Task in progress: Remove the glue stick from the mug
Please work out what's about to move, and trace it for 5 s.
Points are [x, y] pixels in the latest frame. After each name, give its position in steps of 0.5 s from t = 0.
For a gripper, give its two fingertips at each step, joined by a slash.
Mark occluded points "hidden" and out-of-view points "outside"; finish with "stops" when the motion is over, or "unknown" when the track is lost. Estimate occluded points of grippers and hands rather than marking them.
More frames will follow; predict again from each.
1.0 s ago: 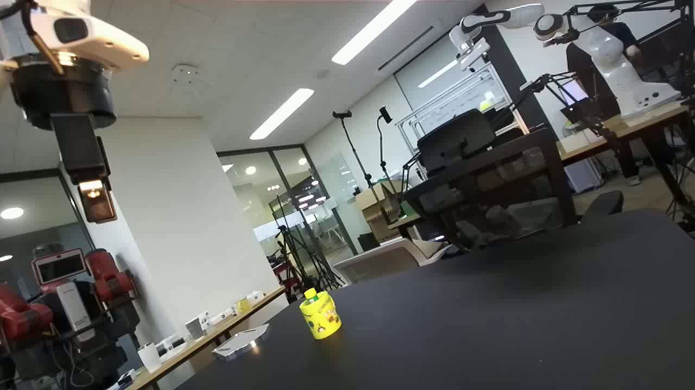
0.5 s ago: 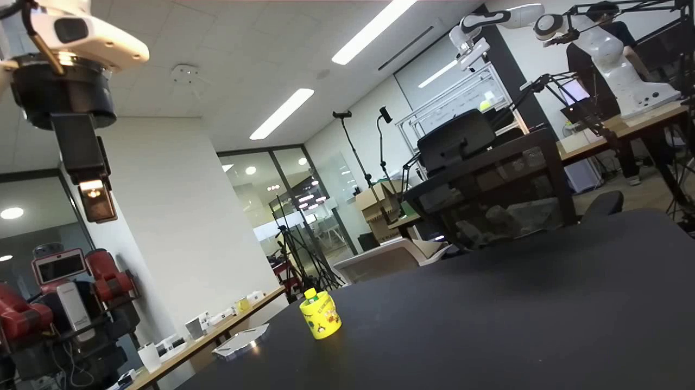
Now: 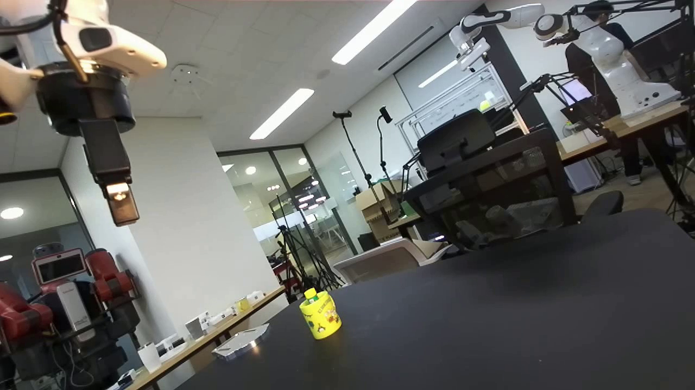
gripper: [128, 220]/[127, 224] [226, 233]/[202, 242] [280, 244]/[250, 258] [289, 245]/[258, 258] [308, 242]/[279, 257] [315, 254]/[288, 266] [324, 271]/[298, 281] [328, 283]/[301, 292] [323, 291]/[296, 298] [324, 291]/[297, 300] [319, 296]/[302, 302]

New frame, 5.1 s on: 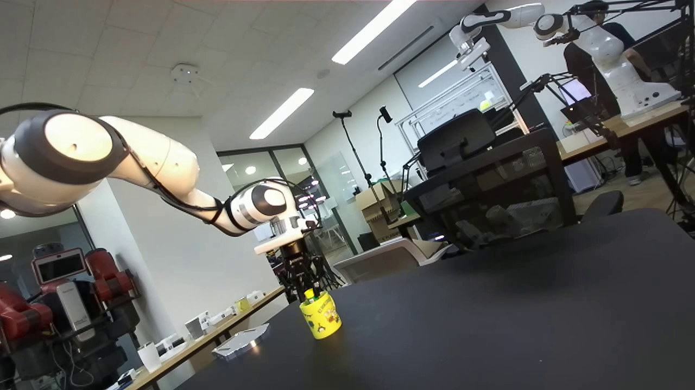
green and yellow glue stick: [317, 312] [314, 302] [301, 263] [289, 273] [293, 311] [310, 337] [320, 351] [324, 356] stops
gripper: [318, 297]/[303, 302] [316, 288]/[306, 291] [300, 250]/[290, 255] [287, 256]/[276, 261] [290, 293]/[278, 297] [307, 318]/[295, 322] [317, 332]/[305, 335] [320, 337]/[307, 341] [320, 338]/[307, 341] [325, 333]/[301, 339] [325, 316]/[292, 325]

